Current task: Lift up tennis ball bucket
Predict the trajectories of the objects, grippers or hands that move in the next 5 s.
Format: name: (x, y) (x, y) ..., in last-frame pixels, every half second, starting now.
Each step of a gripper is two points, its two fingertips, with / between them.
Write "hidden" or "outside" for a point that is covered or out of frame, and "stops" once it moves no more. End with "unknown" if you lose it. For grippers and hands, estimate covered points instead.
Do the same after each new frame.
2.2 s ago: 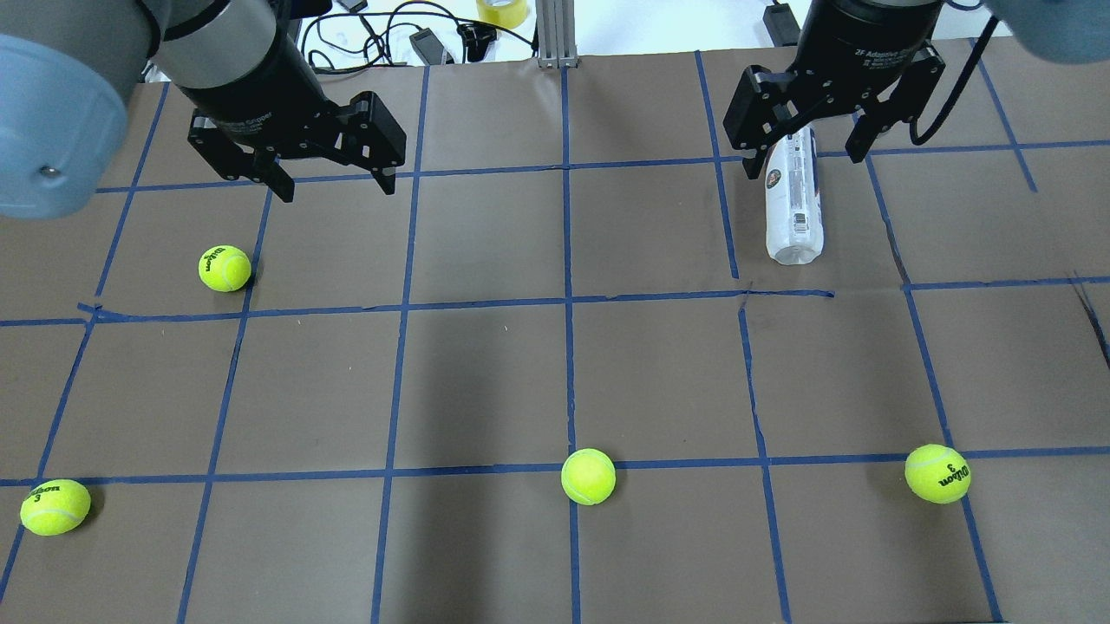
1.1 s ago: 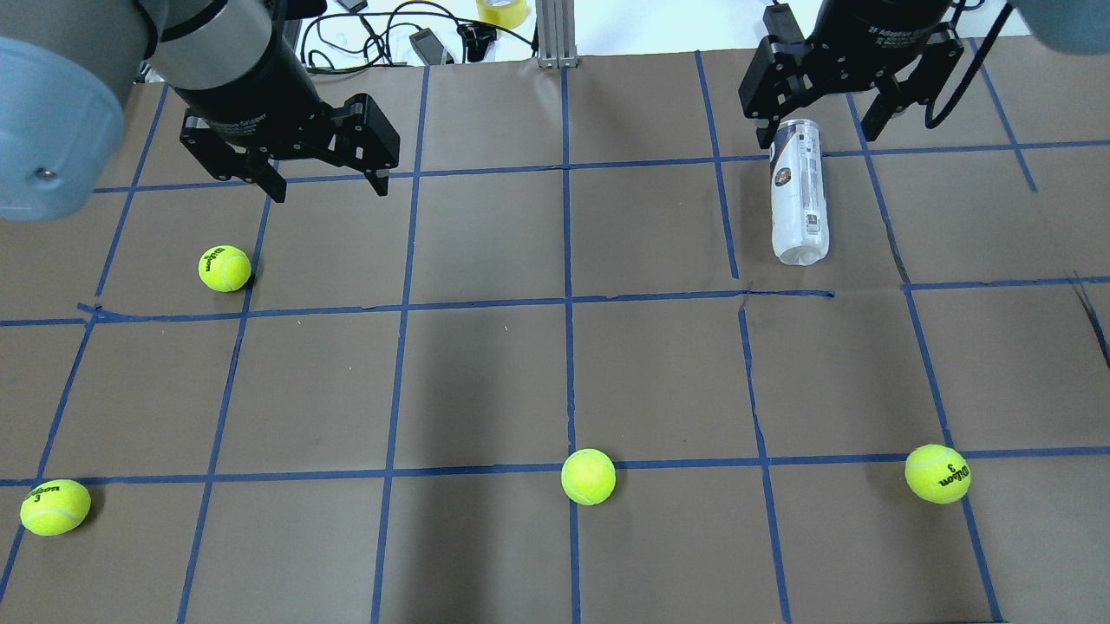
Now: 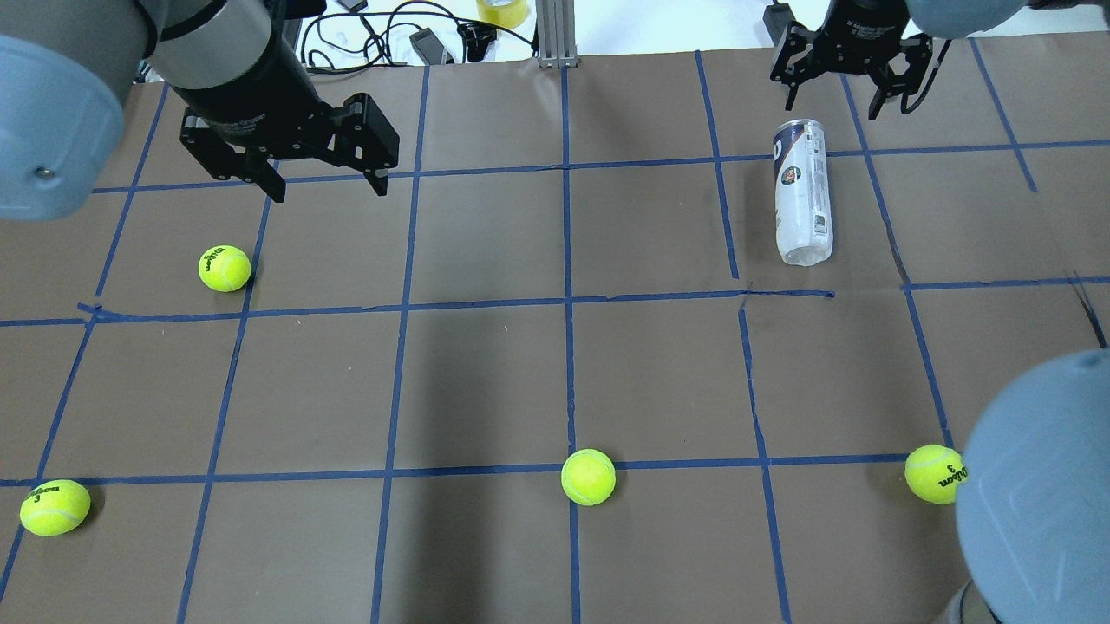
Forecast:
white and navy tennis ball can: (803, 192) (803, 192) (803, 192) (803, 192) (804, 191) (804, 188) (805, 186) (791, 184) (745, 191) (685, 198) (621, 205)
robot's right gripper: (794, 105)/(870, 114) (802, 125)/(869, 133) (792, 130)/(854, 138) (777, 135)/(836, 142) (772, 150)/(829, 150) (772, 155)/(824, 153) (773, 147)/(820, 143) (753, 145)/(793, 139) (698, 153)/(734, 138) (624, 183)/(650, 156) (563, 207)/(574, 170)

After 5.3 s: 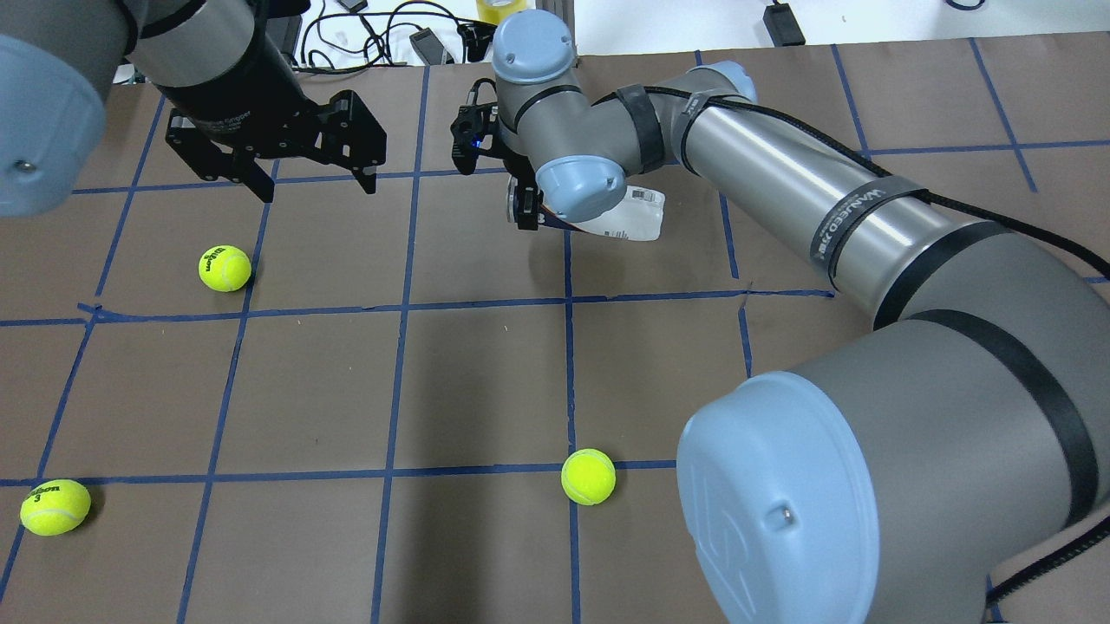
white and navy tennis ball can: (586, 208) (558, 225) (530, 234) (521, 236) (519, 236) (519, 236) (519, 236) (519, 236) (521, 234) (526, 230) (531, 226)
robot's left gripper: (276, 194)/(368, 185) (275, 196)/(368, 186) (275, 196)/(367, 187) (274, 197)/(367, 188) (275, 198)/(367, 188) (301, 197)/(388, 186) (347, 214)/(414, 197) (398, 230)/(451, 213) (422, 247)/(467, 226) (451, 248)/(481, 228) (468, 239)/(475, 234)
robot's right gripper: (532, 221)/(536, 183) (505, 245)/(504, 208) (474, 261)/(467, 223) (475, 259)/(466, 213) (481, 246)/(472, 192) (533, 200)/(533, 144) (614, 152)/(633, 96) (651, 143)/(695, 92) (715, 152)/(780, 108) (766, 160)/(840, 128) (783, 138)/(863, 108)

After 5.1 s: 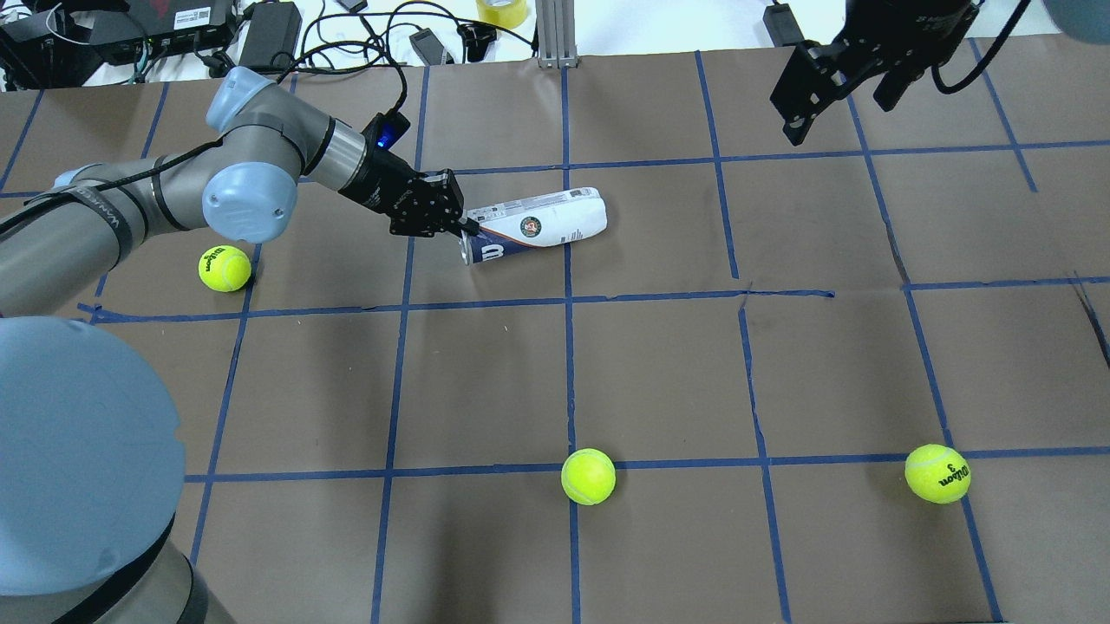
white and navy tennis ball can: (532, 225) (514, 203) (495, 181) (476, 172) (456, 176) (459, 186) (465, 197) (471, 207) (475, 207) (480, 203) (482, 198)
robot's left gripper: (472, 232)/(477, 228) (481, 194)/(485, 190) (474, 160)/(477, 157) (476, 155)/(480, 154) (463, 163)/(467, 162) (468, 180)/(472, 180) (480, 187)/(484, 187) (488, 194)/(492, 195) (487, 193)/(491, 193) (489, 189)/(501, 190) (468, 162)/(525, 167)
robot's right gripper: (793, 136)/(877, 106) (801, 137)/(895, 115) (801, 139)/(899, 122) (808, 158)/(912, 152) (802, 159)/(906, 157) (799, 162)/(903, 162) (786, 165)/(887, 162) (781, 169)/(879, 165) stops

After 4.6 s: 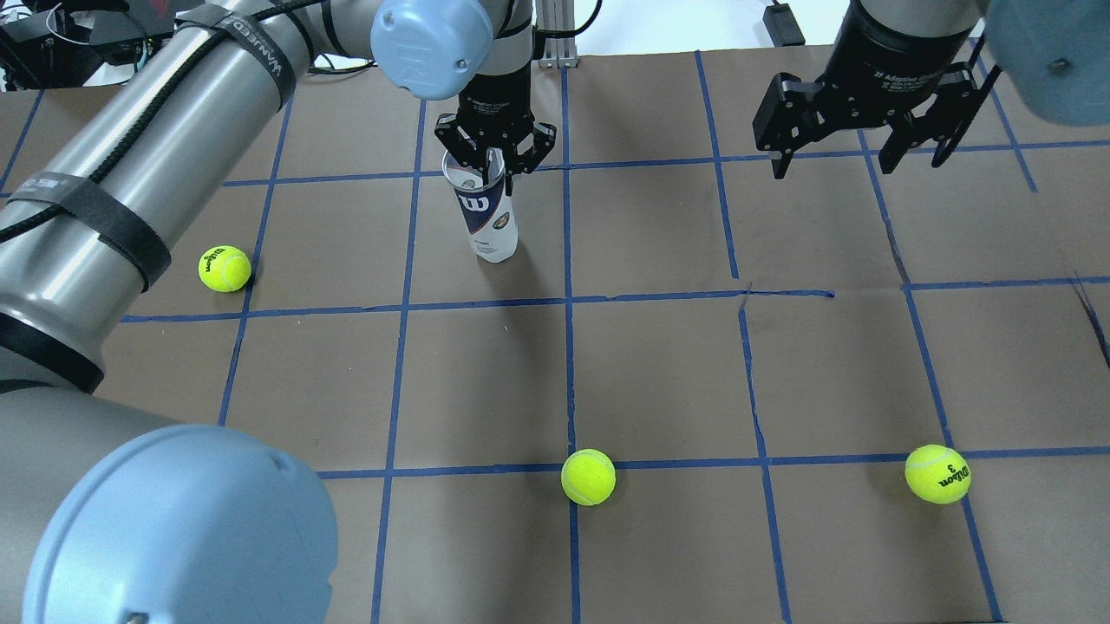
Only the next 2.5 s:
robot's left gripper: (488, 186)/(504, 188) (462, 155)/(529, 161) (435, 118)/(517, 123) (390, 166)/(481, 172) (333, 178)/(425, 176) (320, 163)/(411, 164)
robot's right gripper: (780, 170)/(879, 166) (780, 171)/(879, 166) (781, 171)/(879, 166) (781, 170)/(880, 166) (767, 146)/(864, 143) (743, 143)/(836, 143)

